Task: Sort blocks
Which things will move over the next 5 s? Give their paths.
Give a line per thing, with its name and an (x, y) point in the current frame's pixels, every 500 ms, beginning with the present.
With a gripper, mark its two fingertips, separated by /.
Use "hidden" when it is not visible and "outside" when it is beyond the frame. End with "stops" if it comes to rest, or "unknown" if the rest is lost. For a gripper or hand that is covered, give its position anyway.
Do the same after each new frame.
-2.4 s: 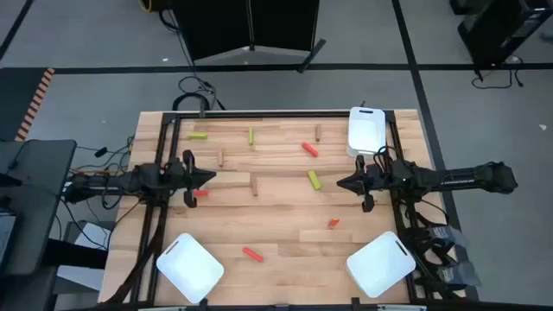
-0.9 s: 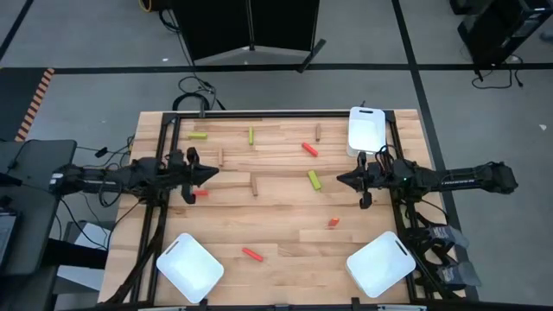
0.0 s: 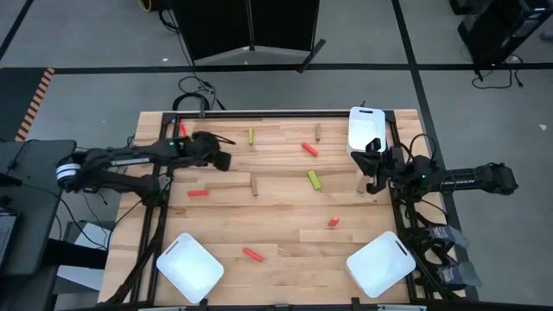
brown wooden block: hidden hidden hidden hidden hidden hidden (351, 124) (354, 117) (354, 123) (358, 131) (367, 154)
robot's left gripper: (215, 155)/(225, 158) (216, 158)/(231, 161) (217, 157)/(231, 158) (223, 158)/(226, 158) (265, 143)/(268, 144) (331, 127)/(334, 128) (353, 127)/(354, 128) (357, 112)/(359, 114) (356, 123)/(358, 125) (362, 134)/(363, 137) (372, 160)/(373, 163)
robot's right gripper: (351, 153)/(351, 152) (351, 157)/(351, 156) (351, 158)/(351, 156) (351, 158)/(351, 156) (353, 157)/(353, 156) (380, 145)/(380, 143) (382, 148)/(382, 146) (379, 149)/(378, 147) (376, 148)/(375, 146) (375, 146)/(374, 144) (382, 156)/(381, 154)

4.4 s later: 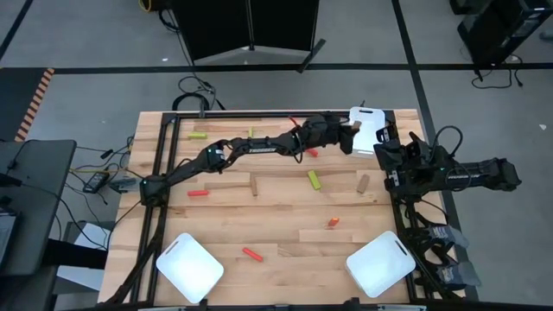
brown wooden block: (356, 126) (365, 150) (359, 171) (344, 182) (317, 180) (267, 208) hidden hidden hidden hidden hidden
robot's left gripper: (358, 128)/(359, 130) (374, 161)/(375, 164) (361, 167)/(362, 172) (336, 181)/(337, 185) (334, 180)/(335, 184) (263, 211)/(262, 215) (215, 258)/(214, 262) (189, 266)/(189, 270) (196, 263)/(196, 278) (231, 235)/(232, 250) (244, 213)/(246, 229)
robot's right gripper: (375, 146)/(374, 144) (381, 153)/(380, 151) (385, 159)/(384, 157) (385, 162)/(384, 160) (385, 166)/(383, 163) (377, 165)/(376, 163) (344, 167)/(343, 165) (319, 175)/(318, 173) (323, 215)/(320, 201) (336, 226)/(335, 213) (336, 228)/(335, 214)

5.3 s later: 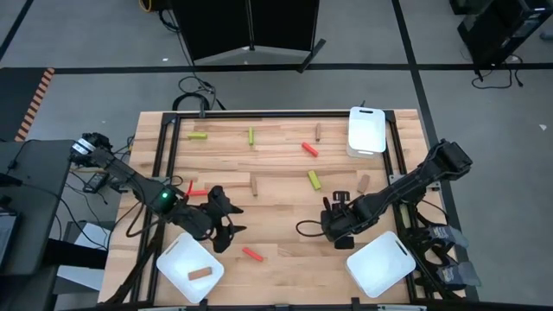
green block: (251, 136) (251, 136) (251, 136) (251, 136) (251, 136) (251, 136) (251, 136) hidden (288, 150) (320, 185) (357, 232)
robot's left gripper: (244, 212)/(247, 227) (246, 201)/(251, 216) (250, 163)/(258, 171) (248, 146)/(256, 152) (246, 142)/(255, 145) (248, 136)/(260, 139) (246, 135)/(258, 138) (250, 138)/(258, 140) (262, 140)/(265, 141) (322, 191)/(323, 194) (359, 237)/(359, 240)
robot's right gripper: (333, 226)/(332, 217) (335, 211)/(335, 207) (361, 146)/(364, 143) (370, 130)/(375, 128) (354, 129)/(367, 121) (339, 139)/(349, 130) (334, 149)/(342, 139) (330, 153)/(338, 142) (329, 157)/(334, 146) (366, 145)/(363, 131) (372, 142)/(369, 130)

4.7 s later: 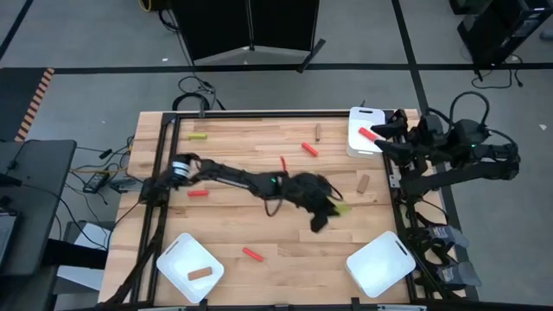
green block: (341, 208) (367, 247) (369, 254) (366, 267) (363, 280) stops
robot's left gripper: (341, 213)/(341, 216) (363, 248)/(363, 252) (370, 257)/(369, 260) (370, 257)/(369, 261) (368, 259)/(367, 265) (374, 229)/(374, 232) (361, 230)/(361, 230) (291, 189)/(291, 190) (245, 163)/(246, 164) stops
robot's right gripper: (374, 142)/(370, 128) (371, 143)/(368, 130) (365, 143)/(362, 131) (363, 143)/(360, 131) (363, 143)/(361, 131) (350, 151)/(349, 140) (346, 151)/(346, 140) (320, 162)/(323, 152) (293, 160)/(300, 154) (310, 132)/(320, 129) (305, 134)/(318, 129)

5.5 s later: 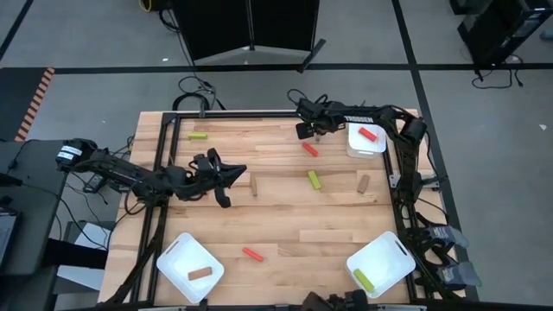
brown wooden block: (318, 132) hidden hidden (242, 165) (229, 194) (207, 235) (199, 260) (198, 265) (196, 261) stops
robot's left gripper: (247, 167)/(247, 168) (247, 168)/(247, 169) (248, 169)/(248, 170) (241, 168)/(241, 169) (212, 156)/(212, 157) (210, 155)/(209, 156) (212, 156)/(211, 157) (215, 157)/(215, 158) (214, 158)/(213, 159) (236, 162)/(237, 163) (251, 176)/(260, 183)
robot's right gripper: (312, 132)/(324, 129) (312, 137)/(322, 135) (314, 136)/(317, 135) (269, 145)/(271, 143) (231, 196)/(232, 193) (202, 246)/(202, 242) (202, 265)/(201, 261) (202, 271)/(196, 254) (216, 228)/(215, 216) (287, 166)/(293, 155) (318, 149)/(327, 138)

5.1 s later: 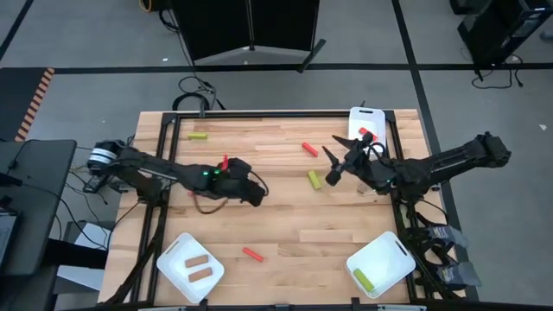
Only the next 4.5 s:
red block: (198, 193) (198, 193) (198, 193) hidden hidden hidden (282, 147) (307, 142) (340, 136) (351, 133)
robot's left gripper: (248, 176)/(259, 183) (235, 177)/(248, 186) (206, 190)/(211, 206) (198, 190)/(201, 206) (197, 190)/(200, 205) (204, 190)/(204, 193) (264, 159)/(266, 162) (319, 132)/(321, 134) (358, 129)/(360, 131) (353, 129)/(355, 130)
robot's right gripper: (323, 147)/(333, 136) (339, 142)/(349, 133) (338, 144)/(347, 134) (336, 145)/(345, 136) (336, 145)/(344, 136) (336, 145)/(344, 136) (337, 149)/(344, 139) (346, 164)/(352, 151) stops

